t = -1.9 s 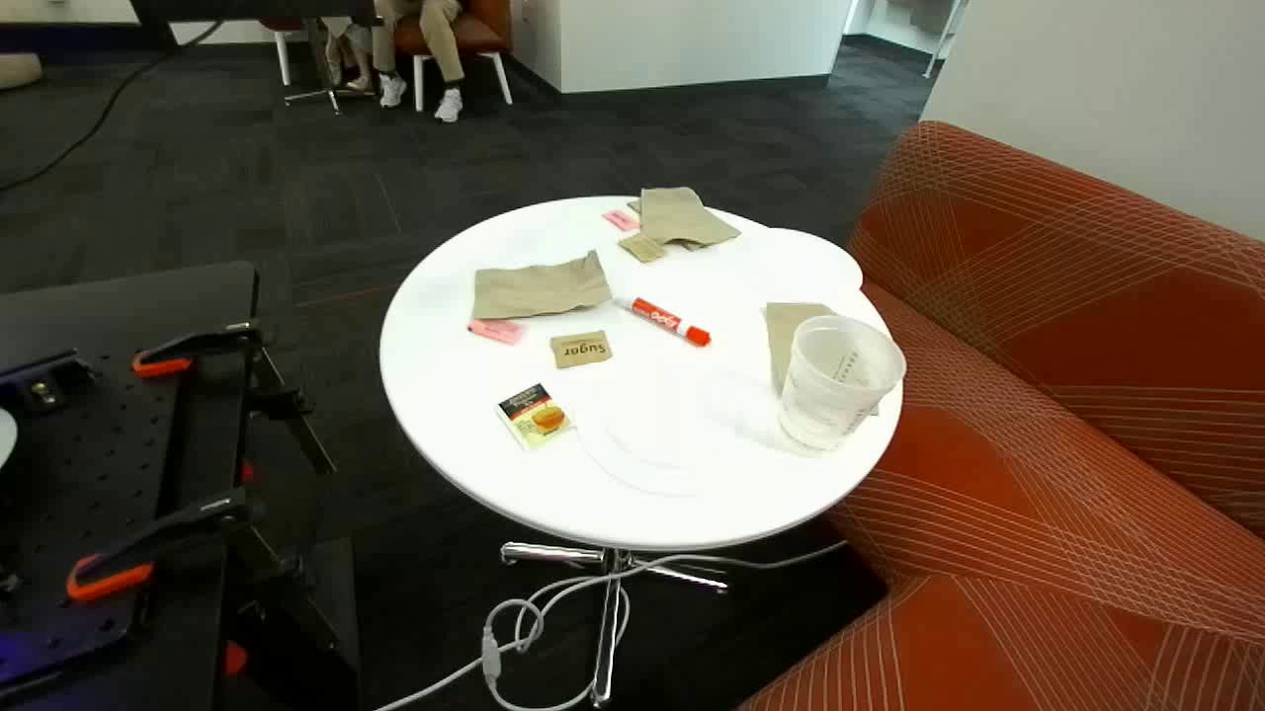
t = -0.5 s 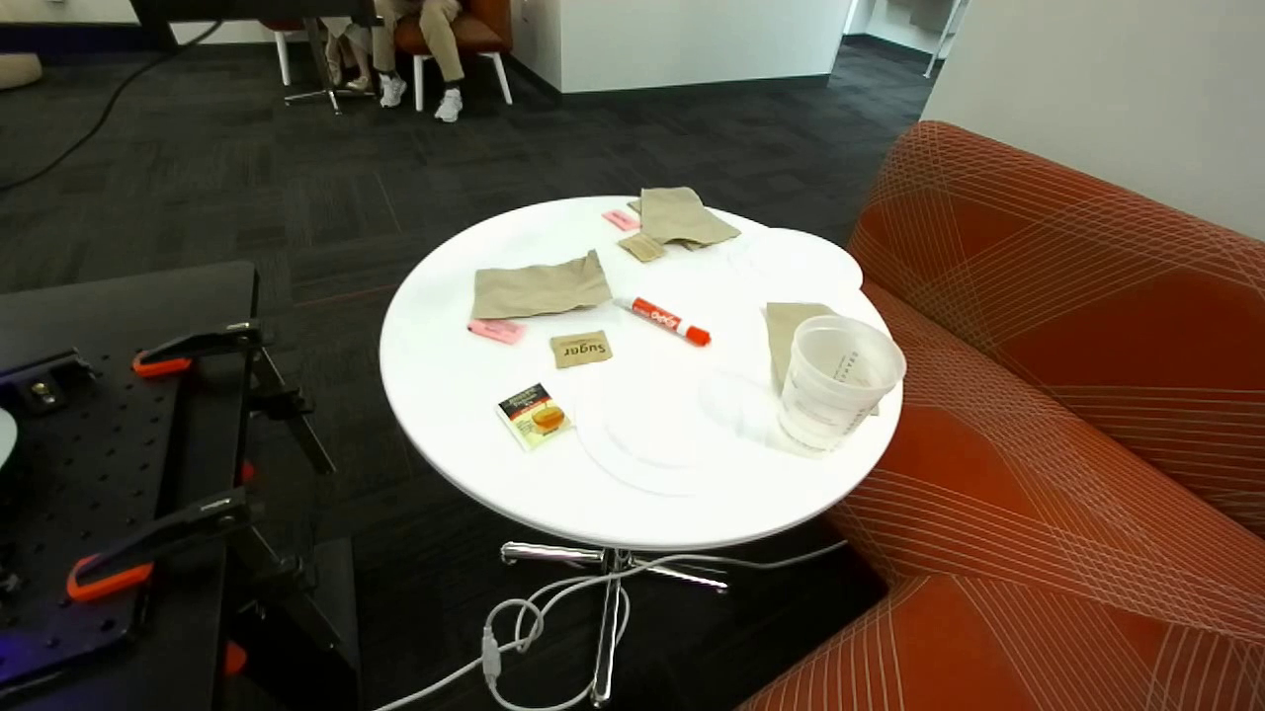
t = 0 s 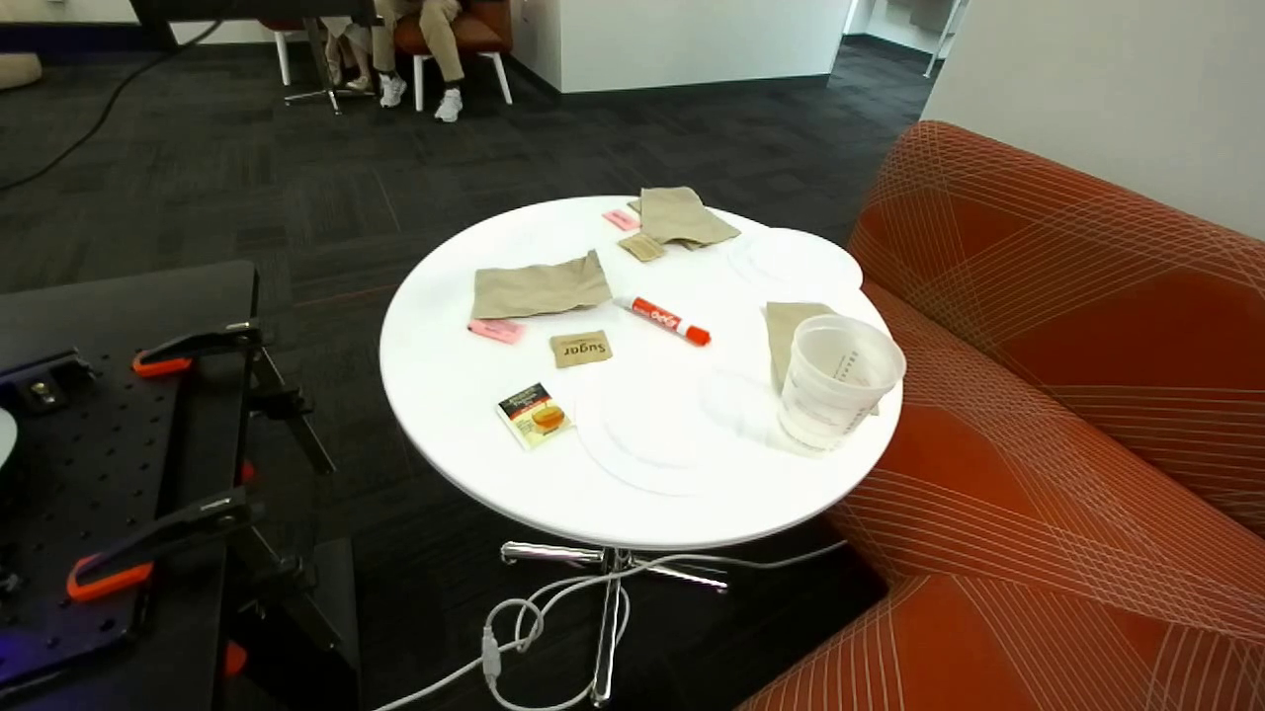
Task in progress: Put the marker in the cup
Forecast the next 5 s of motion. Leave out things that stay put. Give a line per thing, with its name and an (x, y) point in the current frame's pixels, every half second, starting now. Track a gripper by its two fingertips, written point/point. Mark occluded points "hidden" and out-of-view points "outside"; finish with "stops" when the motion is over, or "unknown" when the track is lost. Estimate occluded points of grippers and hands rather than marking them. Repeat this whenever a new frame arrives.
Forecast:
red marker: (662, 318) (662, 318) (662, 318) (662, 318) (662, 318) (662, 318) (662, 318) (662, 318) (663, 318) (667, 308) (682, 257)
gripper: outside (559, 167)/(589, 115) (571, 210)/(600, 155) (566, 234)/(599, 179) (594, 280)/(632, 229) (633, 310)/(672, 267) (642, 326)/(680, 290) (651, 322)/(684, 291) (650, 333)/(677, 306) (665, 322)/(672, 315) (680, 265)/(686, 258)

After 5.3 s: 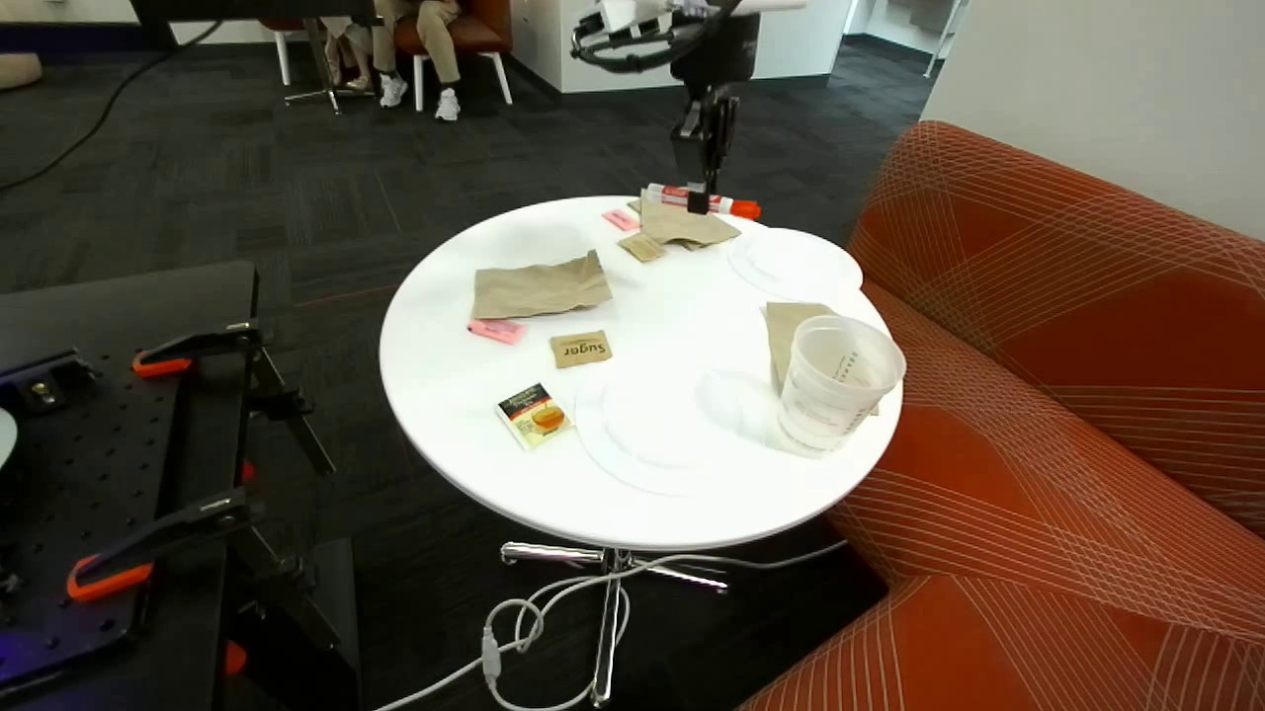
red marker: (700, 201) (722, 188) (777, 193) (859, 187) (894, 173) (887, 194) (903, 231) (893, 273) (879, 319) (842, 383) (840, 387)
gripper: (699, 211)/(704, 205) (720, 197)/(724, 191) (770, 211)/(773, 205) (854, 200)/(858, 194) (898, 177)/(906, 170) (866, 217)/(879, 211) (889, 250)/(903, 243) (885, 294)/(899, 287) (865, 329)/(879, 323) (848, 333)/(883, 320) (834, 312)/(900, 290)

